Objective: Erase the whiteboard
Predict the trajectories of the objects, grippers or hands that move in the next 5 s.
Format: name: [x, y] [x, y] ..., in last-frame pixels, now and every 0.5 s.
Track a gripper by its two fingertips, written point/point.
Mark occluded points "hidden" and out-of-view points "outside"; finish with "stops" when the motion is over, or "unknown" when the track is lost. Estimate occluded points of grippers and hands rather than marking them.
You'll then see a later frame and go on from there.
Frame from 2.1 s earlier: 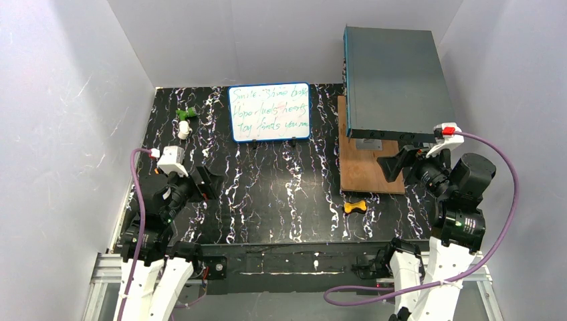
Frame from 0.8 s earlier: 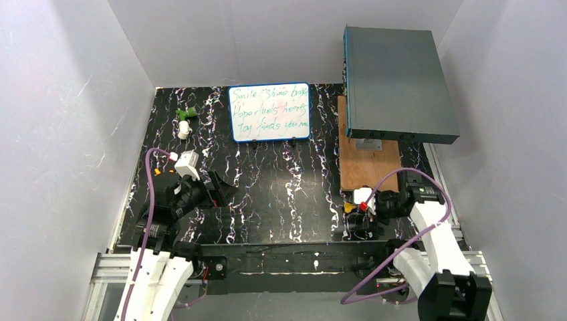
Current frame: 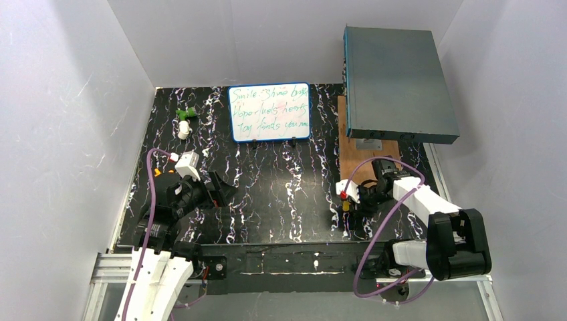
blue-framed whiteboard: [269, 113] [269, 113] [269, 113] [269, 113] [269, 113] [269, 113] [270, 105] [266, 96] [265, 102] [284, 167] [298, 202]
yellow and black eraser: [353, 207] [353, 207] [352, 208] [349, 210] [350, 211] [351, 211] [351, 211] [351, 211] [349, 207] [347, 204] [343, 199]
robot's left gripper: [217, 190]/[237, 189] [217, 189]/[238, 189] [219, 152]/[238, 148] [223, 125]/[236, 122] [230, 124]/[236, 121] [242, 120]/[243, 119] [243, 115]/[243, 115] [244, 102]/[244, 102] [242, 128]/[243, 128] [255, 194]/[255, 194] [279, 197]/[279, 197]
robot's right gripper: [353, 216]/[352, 205] [350, 211]/[350, 207] [347, 206]/[347, 206] [345, 212]/[345, 211] [346, 213]/[346, 212] [347, 212]/[347, 212] [347, 212]/[347, 212] [347, 212]/[347, 212] [346, 206]/[346, 206] [346, 207]/[346, 206] [337, 198]/[337, 198]

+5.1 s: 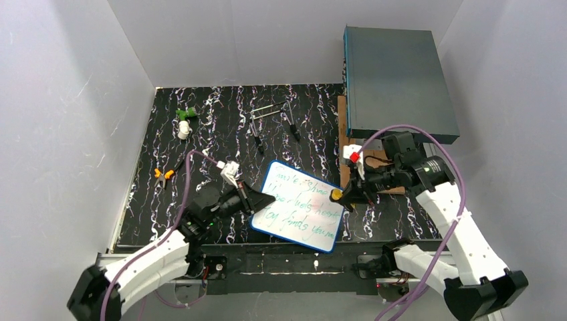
blue-framed whiteboard: [299, 207] [321, 208] [324, 211] [320, 210] stops
yellow and black eraser: [342, 199] [321, 189] [305, 185] [303, 179] [297, 187] [299, 183] [302, 182] [305, 182] [307, 184] [308, 190] [310, 190]
robot's left gripper: [275, 198]/[275, 198] [299, 201]/[299, 201] [300, 202]/[300, 202] [294, 203]/[294, 203] stops
robot's right gripper: [339, 200]/[339, 199] [318, 185]/[318, 184] [313, 179]/[313, 178] [301, 180]/[302, 179] [294, 188]/[295, 187] [297, 182]/[297, 181] [297, 180]/[297, 179] [302, 181]/[302, 180] [304, 181]/[304, 180] [305, 190]/[305, 189] [311, 181]/[311, 180]

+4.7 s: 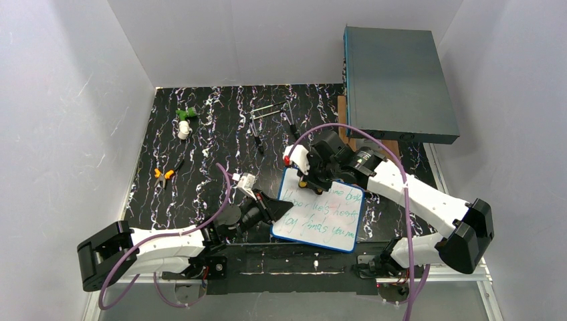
yellow and black eraser: [310, 186] [309, 192] [311, 191] [313, 187] [315, 185] [317, 185] [320, 184] [320, 187] stops

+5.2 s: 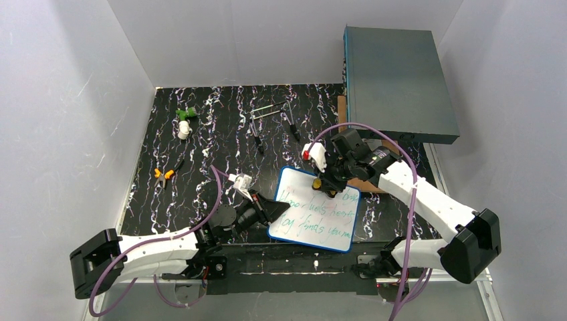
yellow and black eraser: [323, 188] [323, 194] [326, 191] [328, 191] [333, 182] [327, 190] [330, 185] [330, 189] [332, 193] [337, 193] [340, 191]
robot's left gripper: [289, 204]/[289, 204] [289, 204]/[289, 204] [289, 204]/[289, 204] [290, 204]/[290, 204] [290, 204]/[290, 204] [289, 204]/[290, 204] [289, 204]/[289, 204] [289, 204]/[290, 204] [288, 205]/[289, 205] [288, 204]/[288, 204] [301, 199]/[301, 199]
robot's right gripper: [322, 187]/[323, 186] [321, 195]/[321, 194] [324, 190]/[324, 190] [325, 192]/[326, 191] [331, 182]/[332, 182] [324, 191]/[324, 191] [327, 188]/[328, 188] [331, 183]/[331, 182] [333, 194]/[333, 193] [335, 193]/[335, 192] [337, 190]/[338, 190]

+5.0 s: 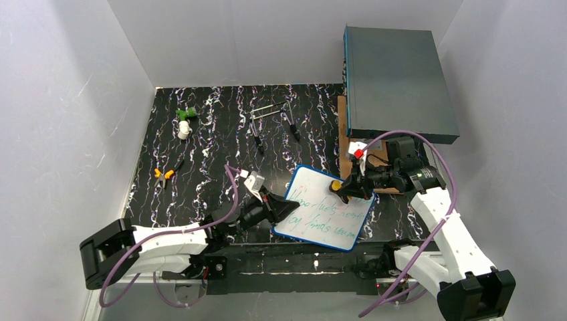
blue-framed whiteboard: [324, 207] [332, 204] [313, 168] [314, 180] [312, 187] [310, 192] [309, 191] [310, 191] stops
yellow and black eraser: [340, 191] [342, 190] [344, 194] [331, 192] [321, 185] [316, 173] [320, 166] [319, 169] [319, 170] stops
robot's left gripper: [298, 201]/[298, 201] [303, 197]/[303, 198] [289, 169]/[289, 169] [291, 190]/[291, 190] [290, 196]/[290, 196] [287, 203]/[287, 203] [287, 201]/[287, 201] [290, 202]/[290, 202] stops
robot's right gripper: [337, 190]/[338, 190] [340, 189]/[340, 189] [341, 195]/[341, 194] [325, 188]/[325, 187] [321, 164]/[321, 164] [316, 170]/[316, 170] [320, 169]/[321, 168] [315, 173]/[315, 173] [316, 176]/[316, 175] [317, 170]/[317, 170] [318, 175]/[318, 175]

